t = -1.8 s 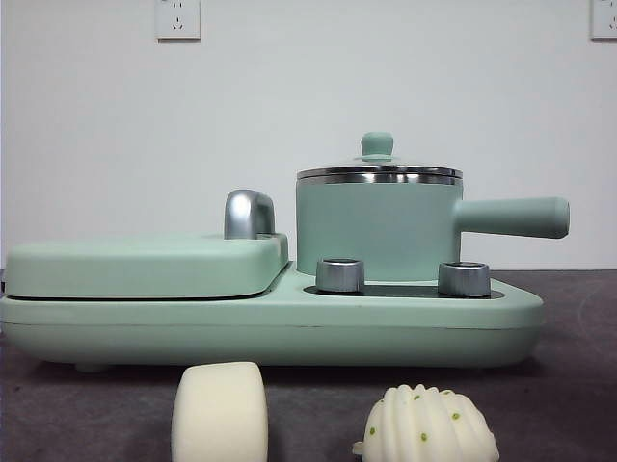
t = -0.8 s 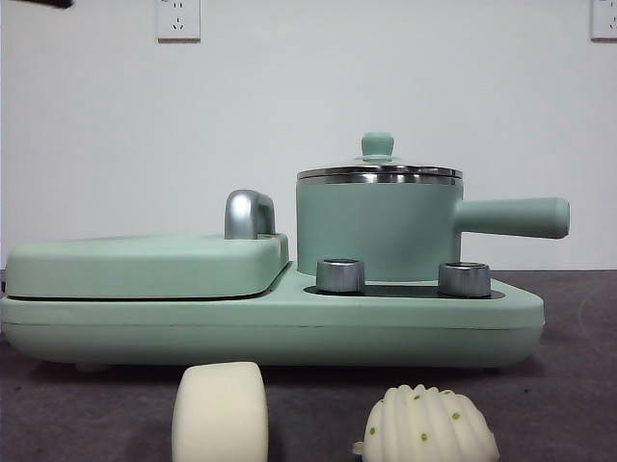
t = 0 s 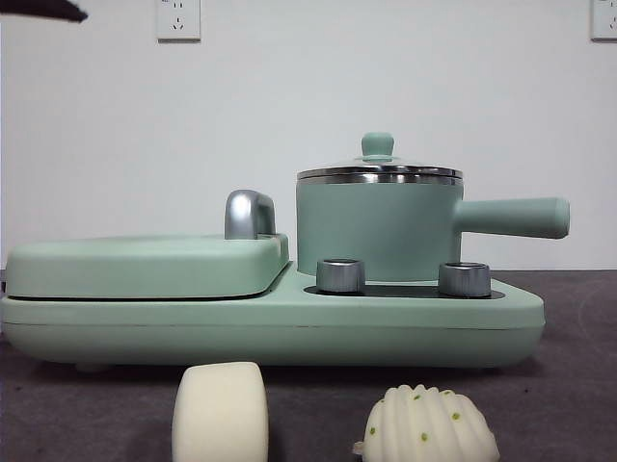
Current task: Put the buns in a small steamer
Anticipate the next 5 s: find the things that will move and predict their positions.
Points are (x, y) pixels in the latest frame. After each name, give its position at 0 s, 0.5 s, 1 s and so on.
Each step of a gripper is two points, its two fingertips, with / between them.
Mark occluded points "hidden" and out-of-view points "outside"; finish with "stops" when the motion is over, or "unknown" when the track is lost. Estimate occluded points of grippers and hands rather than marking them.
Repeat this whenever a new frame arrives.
glass pot lid with green knob: (379, 162) (379, 162) (379, 162) (379, 162) (379, 162) (379, 162) (379, 162) (379, 161) (377, 136) (314, 100) (214, 95)
left gripper: (87, 16)/(106, 0) (86, 26)/(107, 0) (146, 19)/(174, 0) (249, 50)/(296, 3) (324, 108)/(391, 58) (348, 144)/(412, 128) (356, 157)/(409, 150) (361, 155)/(400, 151) (360, 124)/(395, 120) (299, 83)/(333, 81) (202, 78)/(234, 80)
right gripper: outside outside (578, 0)/(600, 8) (571, 0)/(592, 5) (571, 0)/(591, 5) (569, 0)/(589, 4) (569, 0)/(589, 4) (569, 0)/(589, 4) (569, 0)/(589, 4) (566, 0)/(592, 11) (455, 0)/(531, 79)

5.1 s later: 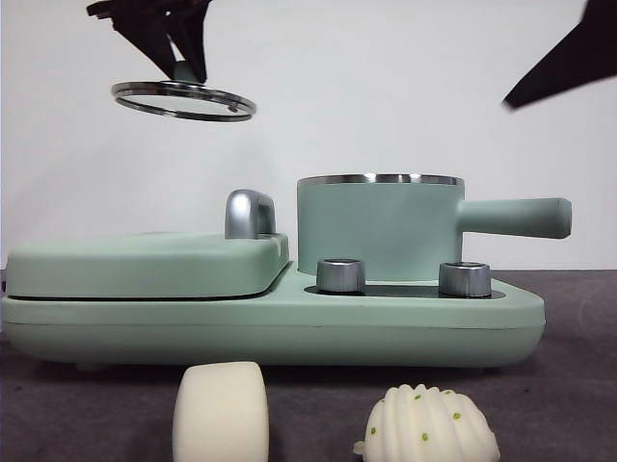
glass pot lid with green knob: (184, 96) (159, 98) (160, 98) (159, 98) stops
smooth white steamed bun: (220, 419) (220, 419) (220, 419) (230, 356) (258, 194) (324, 141) hidden hidden hidden hidden hidden
left gripper: (174, 80)/(204, 83) (152, 82)/(181, 85) (152, 82)/(182, 85) (151, 82)/(182, 85) (148, 83)/(178, 85) stops
right gripper: (410, 0)/(505, 105) (204, 166)/(364, 235) (140, 338)/(321, 353) (150, 347)/(286, 345) (221, 186)/(289, 187) (310, 134)/(342, 135) (340, 175)/(371, 176) (318, 185)/(370, 195) (344, 131)/(405, 150) (389, 39)/(460, 64) (389, 209)/(489, 217)

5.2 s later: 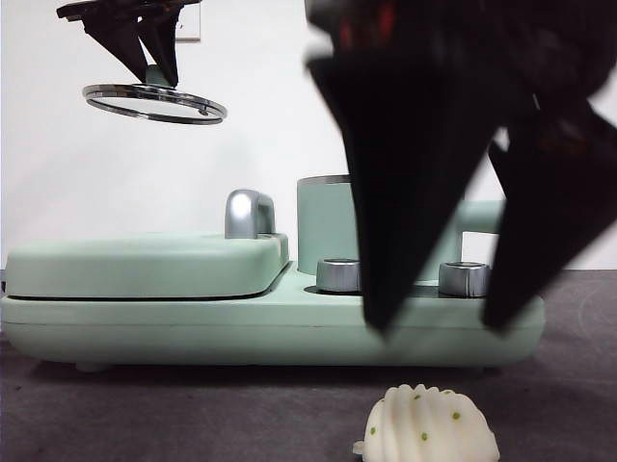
glass pot lid with green knob: (154, 99) (154, 99) (154, 99) (154, 99) (154, 99) (154, 99) (154, 100) (161, 100) (204, 94) (283, 85) (356, 104)
ridged bun with green specks: (428, 432) (429, 426) (424, 332) (399, 95) (399, 173) hidden hidden hidden hidden hidden hidden
left gripper: (146, 84)/(175, 87) (146, 84)/(175, 87) (146, 84)/(175, 87) (146, 84)/(175, 87) (146, 84)/(175, 87) (146, 84)/(175, 87) (145, 84)/(175, 87) (152, 84)/(183, 87) (193, 76)/(225, 80) (268, 64)/(303, 67) (339, 82)/(376, 83)
right gripper: (380, 334)/(494, 330) (367, 455)/(483, 444) (405, 353)/(467, 323) (383, 106)/(423, 99) (385, 187)/(418, 183) (375, 198)/(427, 199) (372, 143)/(434, 152) (381, 65)/(444, 80) outside outside outside

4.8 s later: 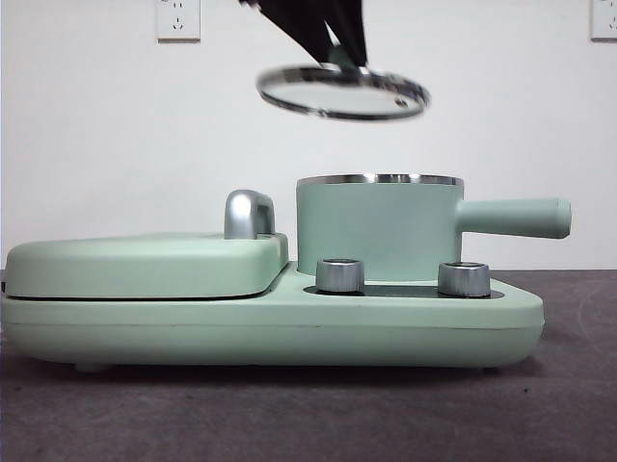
glass pot lid with green knob: (343, 88) (377, 131) (382, 152) (376, 155) (378, 160) stops
left gripper: (326, 64)/(364, 66) (361, 113)/(396, 112) (365, 137)/(400, 135) (360, 141)/(394, 140) (362, 150)/(396, 150) (362, 151)/(404, 146) (360, 152)/(423, 133) outside outside outside outside

